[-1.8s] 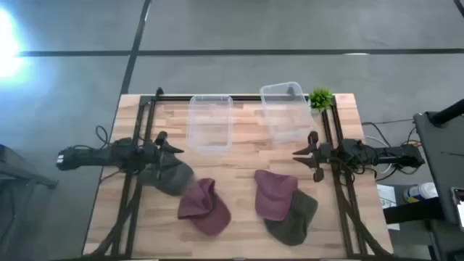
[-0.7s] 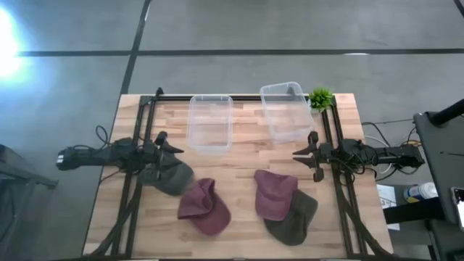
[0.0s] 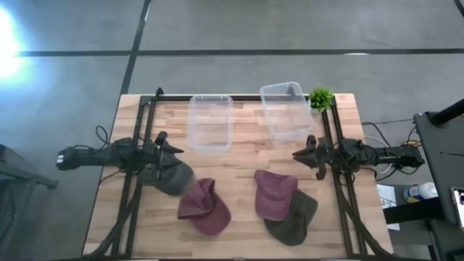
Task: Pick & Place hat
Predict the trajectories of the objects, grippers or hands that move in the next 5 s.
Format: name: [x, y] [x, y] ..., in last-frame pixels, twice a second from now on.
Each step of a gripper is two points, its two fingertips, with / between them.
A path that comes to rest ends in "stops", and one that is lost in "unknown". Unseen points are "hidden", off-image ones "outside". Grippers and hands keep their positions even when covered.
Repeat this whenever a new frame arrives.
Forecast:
maroon cap: [275, 194] [275, 194] [275, 194] [275, 194] [275, 194] [275, 194] [275, 194] [278, 194] [281, 193] [284, 190] [291, 182]
dark olive cap: [291, 217] [291, 217] [291, 217] [291, 217] [291, 217] [291, 217] [292, 216] [295, 215] [299, 213] [299, 211] [301, 206]
robot's left gripper: [182, 152]/[181, 161] [182, 150]/[181, 160] [174, 143]/[167, 146] [174, 142]/[168, 146] [180, 142]/[176, 144] [185, 148]/[184, 151] [186, 152]/[184, 157] stops
robot's right gripper: [293, 158]/[292, 155] [297, 140]/[295, 140] [279, 168]/[279, 168] [262, 210]/[264, 208] [273, 235]/[278, 226] [265, 233]/[269, 223] [262, 223]/[267, 214] [272, 214]/[277, 206] [278, 225]/[283, 216] [280, 220]/[283, 213] [282, 208]/[285, 201]

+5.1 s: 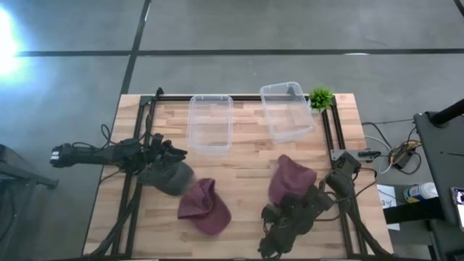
maroon cap: [291, 181] [297, 178] [299, 173] [299, 173] [299, 173] [291, 174] [284, 174] [274, 177] [260, 181] [252, 184] [248, 183]
dark olive cap: [301, 205] [303, 202] [305, 198] [305, 198] [304, 199] [298, 199] [293, 199] [284, 201] [270, 206] [262, 209] [258, 207]
robot's left gripper: [187, 153]/[186, 157] [187, 153]/[186, 157] [187, 154]/[186, 158] [187, 154]/[187, 158] [187, 155]/[187, 158] [187, 155]/[186, 158] [188, 155]/[187, 158] [188, 155]/[187, 158] [186, 150]/[183, 152] [200, 168]/[197, 174] [221, 179]/[221, 189]
robot's right gripper: [282, 207]/[285, 200] [286, 200]/[289, 196] [289, 194]/[289, 194] [280, 194]/[280, 194] [264, 202]/[273, 202] [283, 197]/[294, 194] [297, 185]/[307, 184] [256, 193]/[264, 193] [263, 187]/[273, 186] [266, 186]/[275, 188] [252, 196]/[260, 198]

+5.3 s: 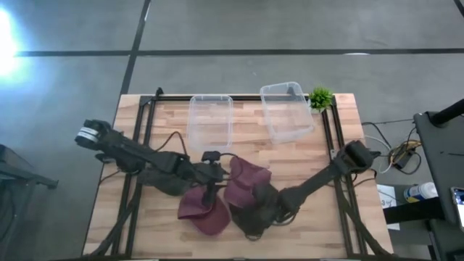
clear plastic bin: [210, 124] [211, 123] [213, 118] [215, 116] [215, 116] [215, 116] [212, 110] [209, 104] [206, 102] [199, 115] [199, 115]
robot's left gripper: [230, 174]/[229, 185] [244, 168]/[242, 178] [240, 174]/[240, 175] [237, 153]/[237, 153] [207, 112]/[211, 122] [207, 116]/[211, 128] [205, 111]/[208, 119] [201, 112]/[202, 113] [183, 103]/[184, 103] [181, 118]/[184, 117] [173, 117]/[181, 116]
robot's right gripper: [245, 211]/[254, 208] [243, 234]/[251, 229] [239, 229]/[247, 225] [240, 219]/[248, 216] [242, 213]/[251, 210] [246, 212]/[256, 209] [249, 212]/[258, 209] [250, 214]/[259, 211] [249, 212]/[258, 211] stops

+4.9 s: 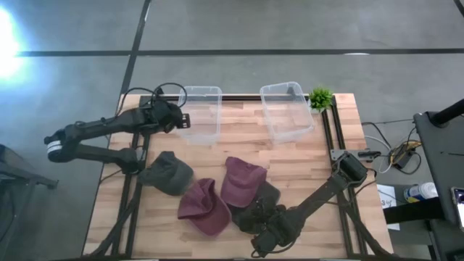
maroon cap: [242, 181] [242, 181] [242, 181] [250, 182] [260, 183] [265, 184] [264, 187] [264, 190] [261, 189] [252, 167] [218, 130]
dark olive cap: [252, 206] [252, 206] [252, 206] [258, 209] [266, 214] [269, 217] [267, 220] [258, 217] [249, 215] stops
maroon cap: [204, 207] [204, 207] [204, 207] [205, 207] [205, 207] [206, 206] [208, 204] [210, 199] [206, 196] stops
robot's left gripper: [175, 119]/[183, 118] [188, 137]/[192, 144] [212, 183]/[215, 192] [223, 199]/[225, 210] [219, 204]/[223, 213] [239, 206]/[244, 212] [250, 206]/[255, 206] [253, 192]/[258, 192] [255, 186]/[256, 187] [243, 170]/[243, 170] [184, 115]/[184, 115]
robot's right gripper: [247, 211]/[256, 209] [239, 221]/[245, 212] [241, 192]/[250, 190] [246, 177]/[255, 176] [264, 188]/[274, 189] [273, 183]/[282, 184] [270, 192]/[279, 193] [266, 196]/[275, 197] [262, 195]/[271, 194] [280, 181]/[290, 180] [280, 178]/[290, 176]

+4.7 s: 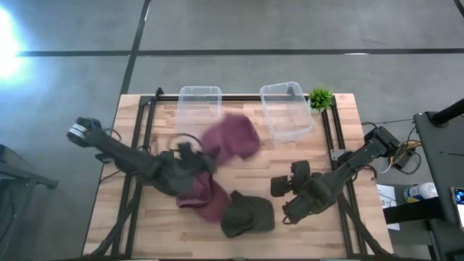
maroon cap: [231, 140] [209, 123] [193, 112] [203, 118] [203, 118] [203, 118] [203, 118] [203, 118] hidden [203, 118] hidden
maroon cap: [204, 196] [204, 196] [204, 196] [204, 196] [204, 196] [204, 195] [205, 194] [202, 187] [201, 144] [204, 103] [191, 107]
robot's left gripper: [220, 147]/[220, 147] [178, 108]/[178, 108] [187, 119]/[189, 119] [191, 121]/[198, 125] [192, 186]/[194, 195] [182, 214]/[185, 221] [189, 208]/[193, 214] [194, 206]/[197, 212] [196, 183]/[200, 190] [176, 157]/[180, 166] [168, 146]/[173, 155]
robot's right gripper: [280, 178]/[290, 177] [279, 176]/[289, 175] [277, 174]/[288, 174] [273, 176]/[282, 175] [239, 183]/[247, 180] [225, 196]/[231, 189] [218, 197]/[222, 190] [218, 188]/[218, 188] [221, 146]/[221, 146] [221, 110]/[222, 110] [207, 111]/[207, 111]

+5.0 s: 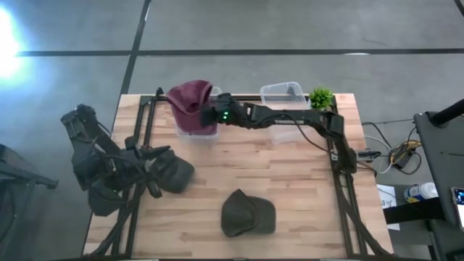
dark gray cap: [168, 172] [168, 172] [175, 174] [181, 177] [187, 180] [188, 182] [190, 185] [218, 157] [253, 121] [282, 96] [291, 94]
robot's left gripper: [168, 146]/[173, 155] [167, 145]/[172, 155] [160, 168]/[165, 175] [167, 177]/[172, 182] [192, 185]/[196, 189] [182, 176]/[187, 181] [189, 190]/[194, 194] [197, 184]/[201, 190] [196, 161]/[201, 167] stops
robot's right gripper: [207, 111]/[207, 111] [210, 108]/[213, 107] [219, 155]/[227, 150] [208, 176]/[216, 174] [219, 183]/[226, 181] [214, 184]/[221, 183] [201, 188]/[206, 187] [203, 183]/[203, 183] [240, 144]/[240, 144] [281, 102]/[281, 102] [284, 95]/[284, 95]

